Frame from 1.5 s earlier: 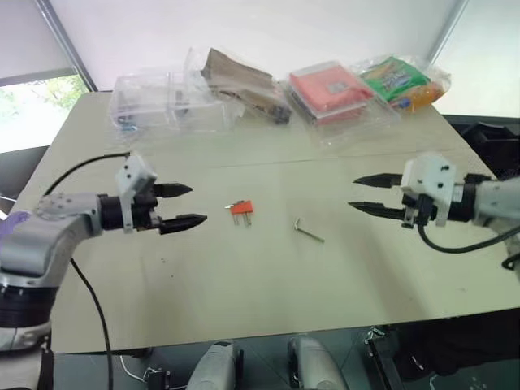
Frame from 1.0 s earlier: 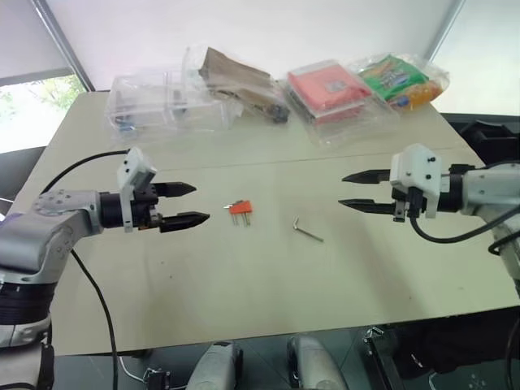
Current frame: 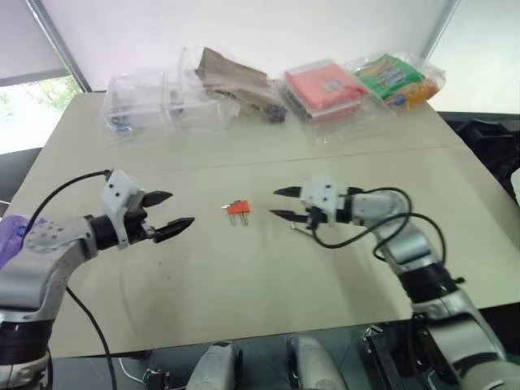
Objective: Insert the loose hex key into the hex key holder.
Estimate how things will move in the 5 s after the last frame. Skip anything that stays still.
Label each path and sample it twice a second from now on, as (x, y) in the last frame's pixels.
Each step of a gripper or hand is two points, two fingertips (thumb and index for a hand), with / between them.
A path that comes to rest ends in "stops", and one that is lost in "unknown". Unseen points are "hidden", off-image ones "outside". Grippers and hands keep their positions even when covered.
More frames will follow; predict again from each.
orange hex key holder: (239, 210) (235, 211) (230, 212) (227, 213) (227, 214) (240, 199) (244, 164) (236, 165) (230, 168) (230, 166) (225, 165)
left gripper: (173, 194)/(195, 219) (166, 196)/(190, 220) (159, 198)/(186, 221) (153, 200)/(182, 222) (153, 197)/(183, 218) (158, 198)/(187, 219) (192, 155)/(213, 176) (222, 151)/(240, 174) (229, 153)/(244, 172) (236, 162)/(245, 168) (232, 161)/(241, 166)
right gripper: (272, 192)/(269, 210) (260, 191)/(256, 214) (247, 190)/(242, 218) (237, 189)/(232, 221) (236, 203)/(233, 219) (248, 191)/(247, 205) (255, 153)/(255, 170) (247, 154)/(248, 171) (240, 157)/(243, 175) (239, 155)/(241, 175) (250, 152)/(249, 183)

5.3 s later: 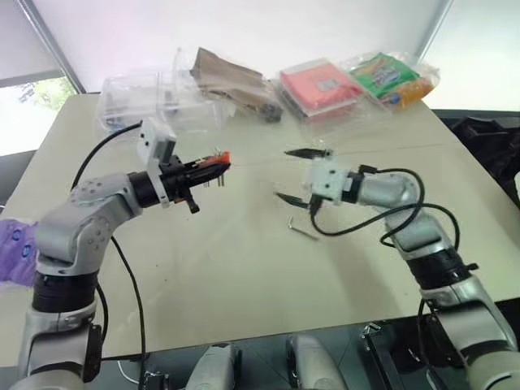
orange hex key holder: (215, 163) (210, 158) (214, 157) (218, 156) (222, 153) (226, 148) (227, 147) (227, 148) (227, 151) (227, 148) (226, 145)
silver hex key: (305, 232) (305, 232) (290, 176) (274, 121) (257, 83) (239, 103) (230, 104) (228, 107) (227, 112) (229, 114) (232, 116)
left gripper: (223, 159)/(231, 164) (218, 155)/(226, 159) (221, 153)/(229, 157) (225, 152)/(233, 156) (229, 148)/(237, 153) (233, 143)/(241, 147) (233, 143)/(241, 147) (233, 144)/(241, 148) (233, 145)/(241, 149) (233, 142)/(241, 146) (233, 139)/(241, 143)
right gripper: (284, 152)/(275, 193) (312, 218)/(294, 242) (293, 162)/(280, 179) (274, 107)/(265, 117) (255, 68)/(249, 72) (237, 87)/(232, 92) (228, 91)/(223, 96) (225, 93)/(220, 99) (225, 98)/(219, 103) (228, 99)/(222, 104) (231, 99)/(225, 104)

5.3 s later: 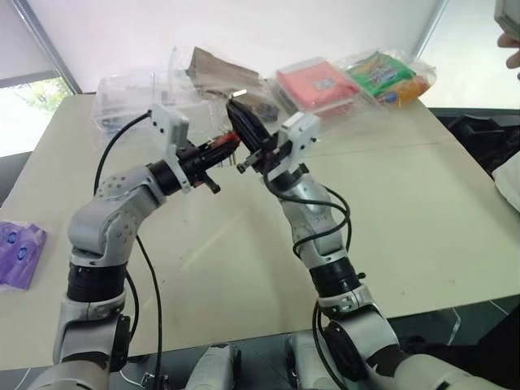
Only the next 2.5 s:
orange hex key holder: (226, 143) (248, 156) (278, 172) (299, 204) (298, 221) (292, 224)
silver hex key: (233, 117) (259, 144) (289, 170) (308, 202) (306, 221) (301, 223)
left gripper: (232, 136)/(240, 141) (255, 150)/(262, 154) (284, 167)/(291, 171) (303, 197)/(310, 201) (304, 212)/(316, 215) (269, 204)/(287, 216)
right gripper: (232, 99)/(227, 104) (278, 126)/(266, 136) (333, 151)/(312, 168) (355, 162)/(330, 180) (358, 161)/(332, 179) (354, 157)/(329, 176)
human hand: (499, 42)/(508, 64) (506, 51)/(513, 57) (510, 59)/(514, 45) (508, 67)/(511, 52) (503, 70)/(502, 50) (505, 69)/(501, 45)

